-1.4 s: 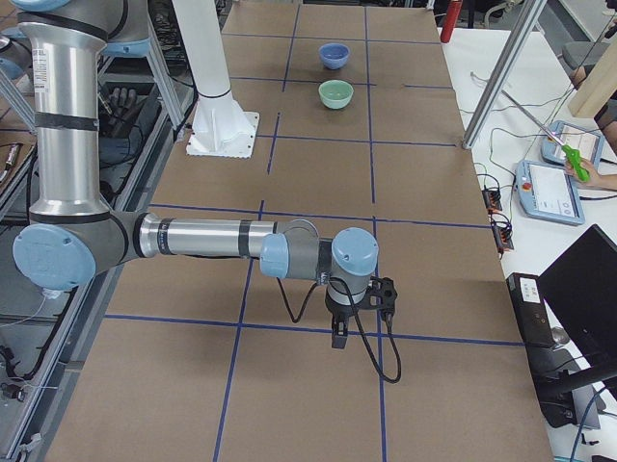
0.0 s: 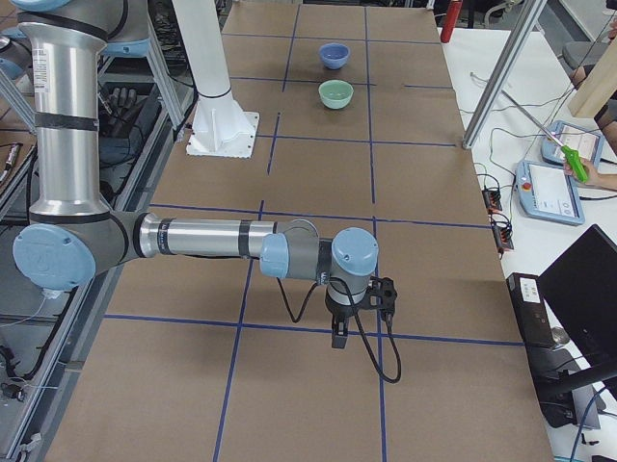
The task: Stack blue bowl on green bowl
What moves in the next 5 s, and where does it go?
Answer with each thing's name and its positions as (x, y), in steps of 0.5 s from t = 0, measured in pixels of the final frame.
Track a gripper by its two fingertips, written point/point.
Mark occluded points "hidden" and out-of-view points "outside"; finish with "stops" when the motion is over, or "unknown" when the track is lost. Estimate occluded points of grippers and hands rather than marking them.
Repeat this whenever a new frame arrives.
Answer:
blue bowl: (334, 56) (334, 56) (334, 56) (334, 56) (334, 56) (334, 54) (334, 37) (334, 19) (334, 22) (335, 45) (338, 63)
left gripper: outside outside outside (333, 45)/(332, 41) (332, 48)/(331, 44) (331, 48)/(331, 46) (331, 30)/(331, 27) (331, 12)/(331, 9) (331, 14)/(330, 11) (330, 37)/(330, 34) (332, 55)/(332, 52)

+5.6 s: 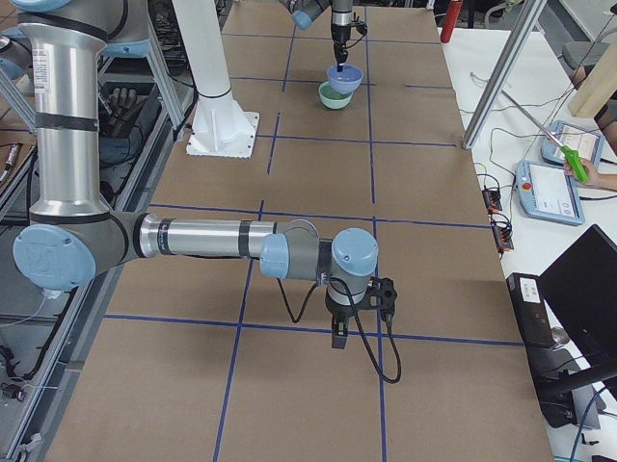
left gripper: (339, 71)/(339, 68) (336, 72)/(336, 69) (334, 73)/(333, 69) (334, 74)/(333, 70) (339, 62)/(338, 58) (350, 39)/(349, 34) (358, 20)/(357, 16) outside outside outside outside

